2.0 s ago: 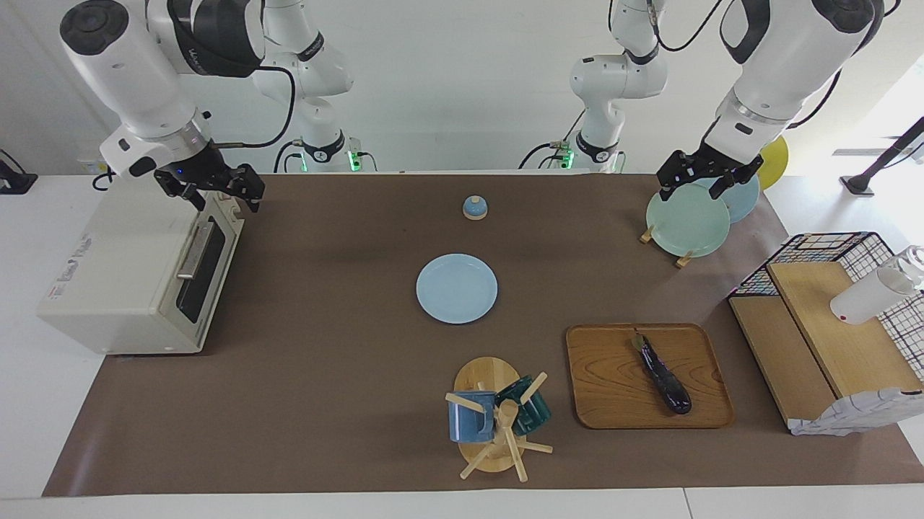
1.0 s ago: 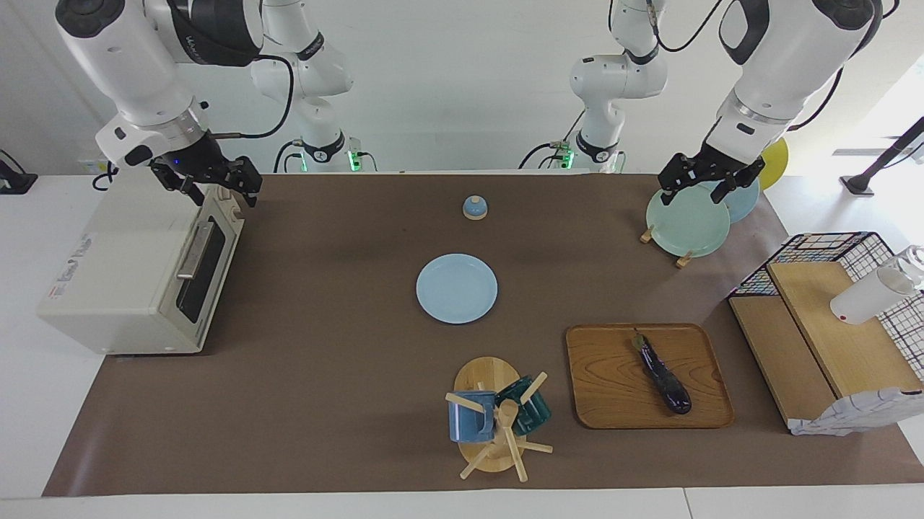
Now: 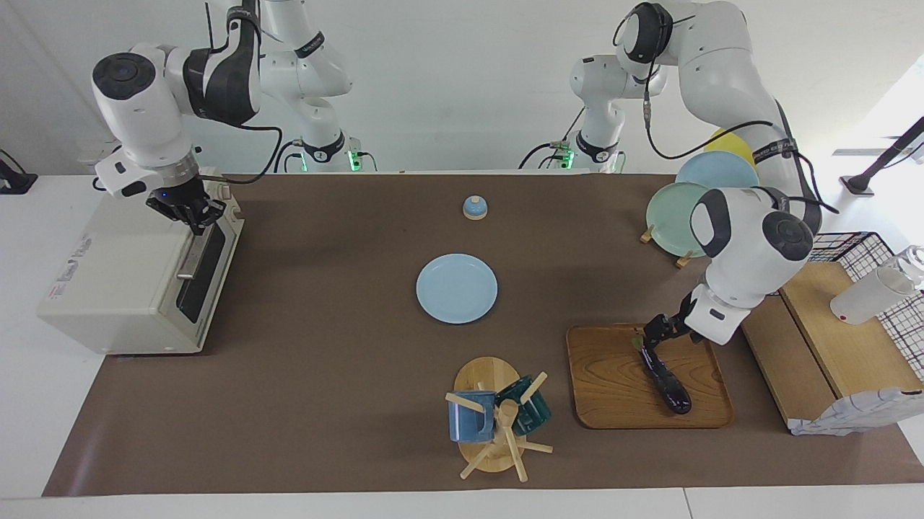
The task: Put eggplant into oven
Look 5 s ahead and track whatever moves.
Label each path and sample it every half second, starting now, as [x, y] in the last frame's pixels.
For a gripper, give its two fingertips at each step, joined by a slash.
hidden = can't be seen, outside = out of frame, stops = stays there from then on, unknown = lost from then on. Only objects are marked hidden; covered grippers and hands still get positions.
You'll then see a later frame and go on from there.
dark purple eggplant: [664, 376] [664, 376] [664, 376] [670, 375] [635, 311] [527, 275] [476, 266] [461, 275] stops
oven door with glass window: [205, 272] [205, 272] [205, 272] [209, 272] [230, 280] [246, 289] stops
robot's left gripper: [654, 345]/[694, 340] [651, 382]/[688, 375] [649, 382]/[676, 377] [660, 379]/[676, 377] [628, 313]/[644, 310] [512, 278]/[528, 277] [459, 271]/[474, 271] [450, 280]/[466, 279] [477, 278]/[516, 276] [588, 276]/[629, 273] [663, 237]/[705, 234]
robot's right gripper: [198, 232]/[198, 232] [194, 236]/[195, 236] [195, 241]/[195, 241] [209, 244]/[209, 244] [253, 265]/[254, 265] [286, 291]/[286, 291] [304, 299]/[304, 299] [319, 300]/[332, 299] [314, 296]/[355, 292] [422, 272]/[465, 270] [485, 286]/[524, 285]

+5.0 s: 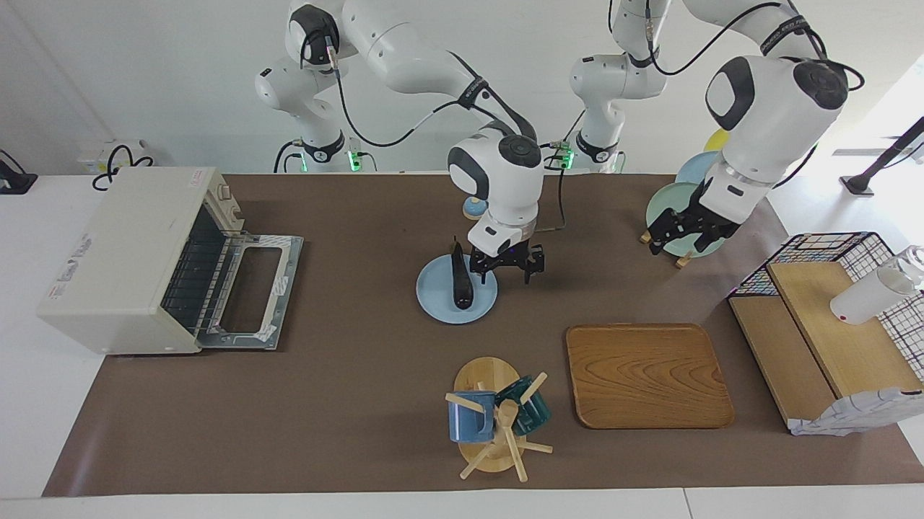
dark purple eggplant: [462, 280] [462, 280] [460, 278] [421, 276] [365, 284] [253, 267] [222, 269] [204, 270] stops
light blue plate: [456, 288] [456, 288] [454, 287] [425, 283] [363, 290] [269, 261] [225, 267] [202, 270] stops
robot's left gripper: [661, 243]/[703, 239] [657, 206]/[701, 204] [660, 213]/[706, 211] [659, 214]/[707, 213] [659, 207]/[706, 207] stops
robot's right gripper: [485, 284]/[525, 284] [488, 288]/[510, 287] [486, 285]/[495, 285] [465, 277]/[466, 277] [336, 281]/[338, 281] [284, 255]/[285, 256] [257, 262]/[259, 262] [244, 262]/[247, 262] [247, 263]/[270, 261] [303, 287]/[306, 287] [303, 292]/[305, 292]

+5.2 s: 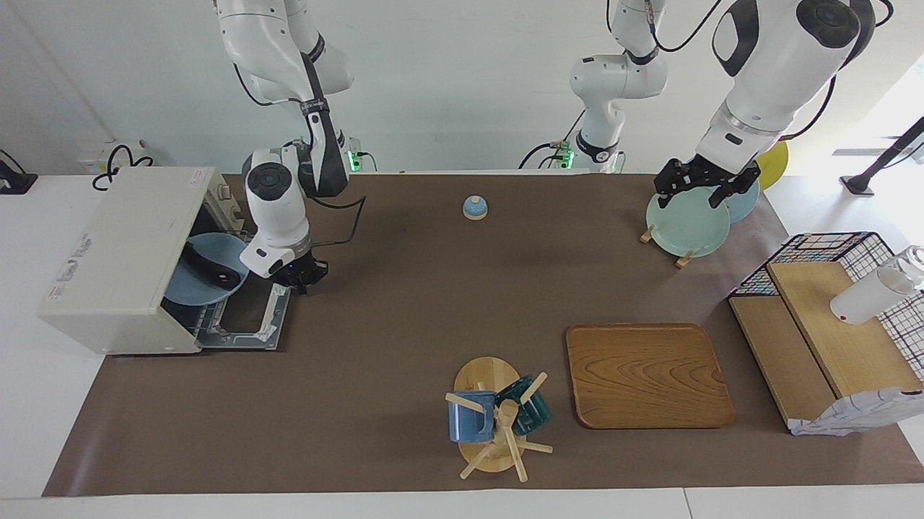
light blue plate: [204, 270] [204, 270] [188, 265] [175, 265] stops
oven door with glass window: [250, 291] [250, 291] [234, 281] [210, 274] stops
robot's right gripper: [301, 292]/[304, 292] [292, 292]/[294, 292] [258, 277]/[261, 277] [204, 258]/[207, 257] [191, 233]/[196, 233] [198, 229]/[228, 225] [185, 220]/[236, 218] [183, 213]/[234, 211] stops

